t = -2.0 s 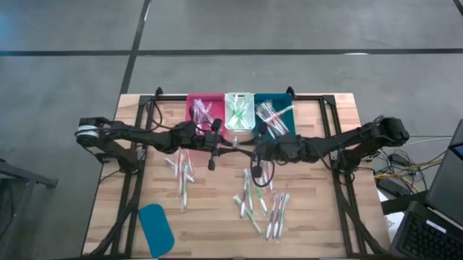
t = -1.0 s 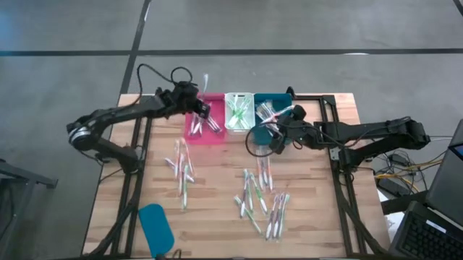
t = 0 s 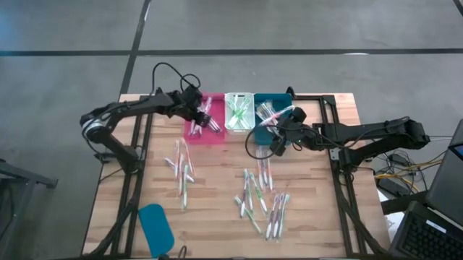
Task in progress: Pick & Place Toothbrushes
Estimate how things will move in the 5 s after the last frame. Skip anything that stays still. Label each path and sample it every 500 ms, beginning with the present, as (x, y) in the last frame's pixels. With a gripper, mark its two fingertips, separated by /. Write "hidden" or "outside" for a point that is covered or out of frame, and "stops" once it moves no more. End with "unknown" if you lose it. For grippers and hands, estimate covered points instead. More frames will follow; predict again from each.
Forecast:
red wrapped toothbrush: (270, 170) (270, 170) (270, 170) (270, 170) (270, 170) (270, 171) (272, 174) (278, 161) (282, 132) (286, 123) (290, 126)
robot's left gripper: (196, 116)/(203, 119) (196, 123)/(201, 129) (198, 130)/(202, 137) (214, 133)/(217, 141) stops
robot's right gripper: (268, 131)/(276, 120) (267, 137)/(273, 127) (266, 152)/(271, 143) (271, 170)/(277, 164) (268, 174)/(275, 168) (273, 175)/(279, 170) (281, 179)/(281, 179) (280, 169)/(280, 169) (280, 132)/(281, 131) (287, 131)/(287, 130) (295, 135)/(295, 135)

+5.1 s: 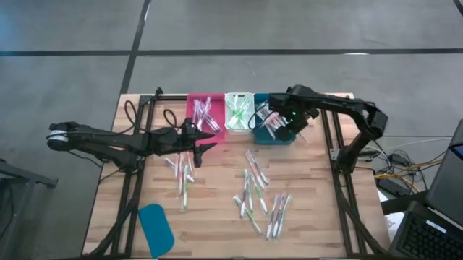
red wrapped toothbrush: (291, 127) (290, 124) (287, 118) (283, 116) (279, 121) stops
robot's left gripper: (215, 135)/(217, 143) (214, 136)/(216, 143) (214, 136)/(216, 143) (214, 136)/(216, 143) (214, 136)/(216, 143) (215, 138)/(216, 146) (213, 151)/(213, 160) (195, 156)/(196, 164) (176, 159)/(178, 167) (183, 169)/(182, 176) (190, 177)/(188, 184)
robot's right gripper: (297, 134)/(297, 133) (295, 129)/(296, 128) (291, 123)/(291, 122) (283, 120)/(284, 120) (279, 123)/(284, 120) (266, 118)/(271, 112) (265, 143)/(267, 138) (270, 158)/(270, 156) (268, 157)/(269, 154) stops

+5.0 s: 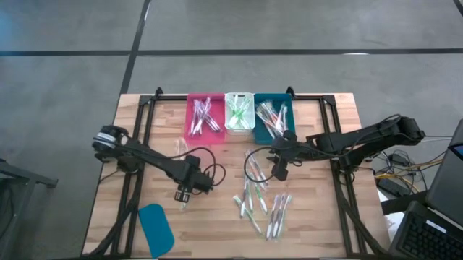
purple wrapped toothbrush: hidden hidden (178, 182) hidden (213, 147) (211, 112) (209, 109) (207, 111) (206, 116) stops
robot's left gripper: (190, 177)/(188, 184) (189, 180)/(187, 186) (196, 188)/(195, 189) (216, 194)/(215, 195) (221, 160)/(221, 161) (216, 130)/(216, 130) (213, 124)/(213, 125) (211, 124)/(210, 124) (212, 126)/(208, 128) (214, 124)/(209, 128) (213, 127)/(212, 133)

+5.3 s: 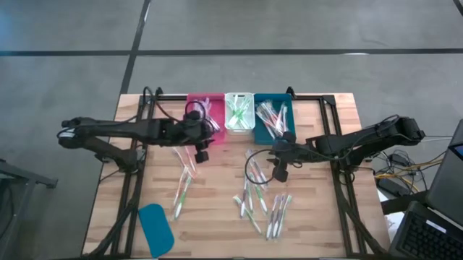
green wrapped toothbrush: (259, 194) (259, 194) (259, 194) (259, 194) (259, 194) (259, 194) (257, 194) (252, 179) (248, 155) (244, 130) (240, 105)
robot's left gripper: (213, 134)/(214, 140) (224, 148)/(224, 152) (216, 136)/(218, 139) (210, 136)/(211, 139) (209, 135)/(210, 139) (209, 135)/(210, 139) (209, 135)/(210, 139) (206, 138)/(207, 142) stops
robot's right gripper: (267, 160)/(268, 154) (267, 164)/(268, 161) (264, 182)/(265, 182) (258, 204)/(260, 202) (256, 205)/(261, 199) (261, 201)/(266, 197) (263, 202)/(264, 201) (260, 193)/(260, 192) (254, 149)/(254, 149) (249, 127)/(250, 126) (245, 116)/(246, 116)

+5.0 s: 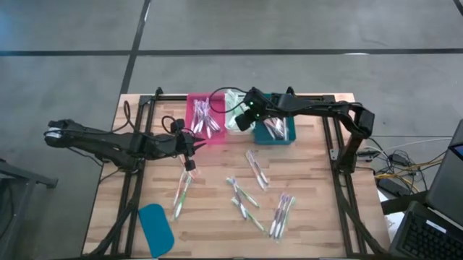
robot's right gripper: (245, 116)/(246, 116) (245, 114)/(245, 114) (243, 119)/(245, 118) (240, 118)/(246, 114) (245, 116)/(249, 111) (254, 137)/(255, 135) (263, 167)/(263, 167) (272, 173)/(273, 171) (257, 184)/(260, 179) stops

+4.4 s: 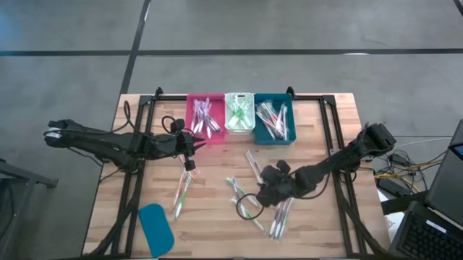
red wrapped toothbrush: (256, 171) (255, 171) (255, 172) (250, 177) (256, 161) (269, 130) (275, 118) stops
robot's right gripper: (257, 183)/(262, 177) (255, 185)/(259, 179) (255, 184)/(258, 178) (254, 184)/(255, 182) (257, 175)/(257, 174) (277, 138)/(277, 137) (283, 122)/(283, 122) (283, 124)/(284, 124) (278, 124)/(284, 119) (274, 112)/(280, 107) (269, 135)/(272, 130)

